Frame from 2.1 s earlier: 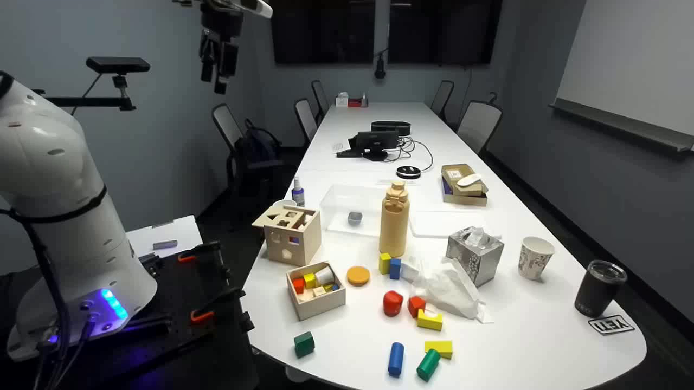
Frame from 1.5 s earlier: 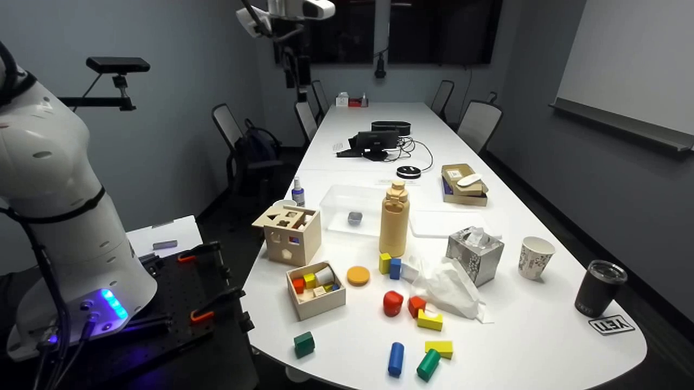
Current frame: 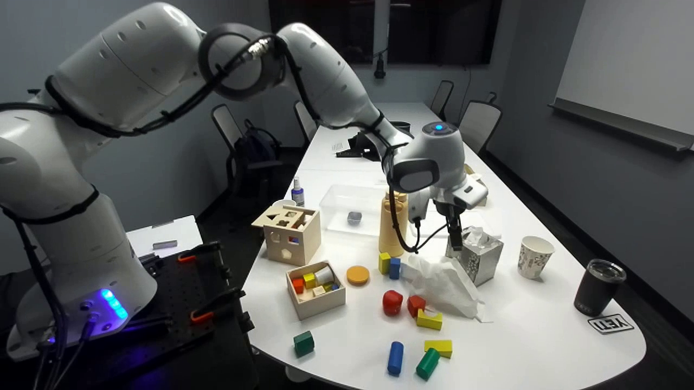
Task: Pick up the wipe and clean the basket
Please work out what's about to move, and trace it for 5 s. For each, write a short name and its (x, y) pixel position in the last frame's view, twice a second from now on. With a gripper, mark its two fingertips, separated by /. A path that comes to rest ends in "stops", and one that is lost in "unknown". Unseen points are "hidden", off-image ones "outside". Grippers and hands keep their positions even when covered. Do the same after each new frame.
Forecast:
large white wipe: (451, 289) (451, 289) (453, 289) (455, 285) (459, 236) (440, 185) (393, 173) (362, 203) (353, 220) stops
small white wipe: (421, 273) (421, 273) (423, 274) (426, 272) (434, 233) (421, 189) (380, 179) (357, 215) (350, 238) (347, 243) (346, 246)
gripper: (459, 247)/(454, 224) (452, 285)/(450, 262) (452, 292)/(452, 280) (459, 280)/(459, 279) (471, 236)/(471, 235) (454, 162)/(454, 162) (392, 154)/(392, 153) (373, 193)/(373, 192) (362, 194)/(362, 193) (356, 191)/(356, 191) (355, 211)/(355, 210)

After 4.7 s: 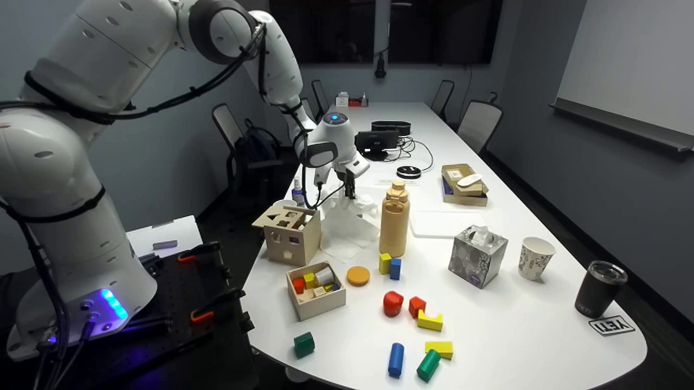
gripper: (354, 197)/(354, 197) (356, 215)/(356, 215) (365, 215)/(365, 214) (361, 218)/(361, 218) (347, 220)/(347, 220) (353, 213)/(353, 212) (365, 210)/(365, 210) (372, 218)/(372, 218) (370, 219)/(370, 219) (360, 222)/(361, 222) (357, 220)/(358, 219)

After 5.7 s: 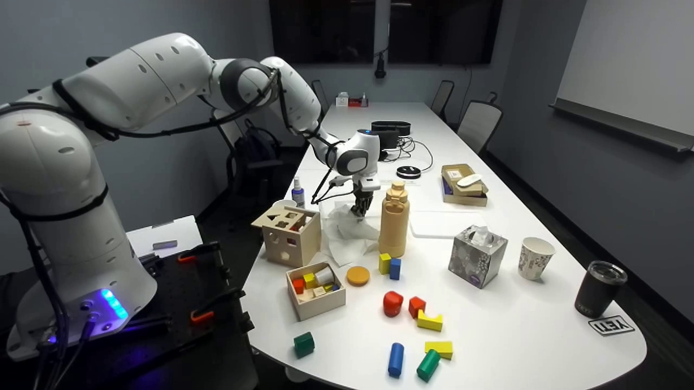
large white wipe: (354, 222) (349, 222) (352, 219) (352, 221) (356, 211) (366, 185) (415, 139) (495, 178) (486, 220) (471, 261) (466, 291)
gripper: (362, 221)/(362, 221) (355, 224)/(355, 224) (363, 217)/(363, 216) (362, 222)/(363, 222) (366, 213)/(366, 213) (373, 177)/(373, 176) (417, 125)/(417, 125) (496, 153)/(497, 153) (473, 241)/(474, 241) (471, 254)/(471, 253) (470, 251)/(480, 241)

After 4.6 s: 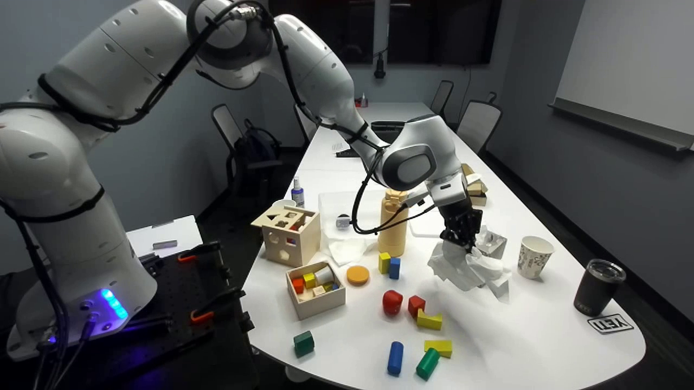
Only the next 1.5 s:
large white wipe: (468, 270) (466, 296) (466, 309) (466, 309)
gripper: (473, 253)/(474, 252) (468, 250)/(481, 239) (465, 218)/(484, 199) (451, 172)/(469, 153)

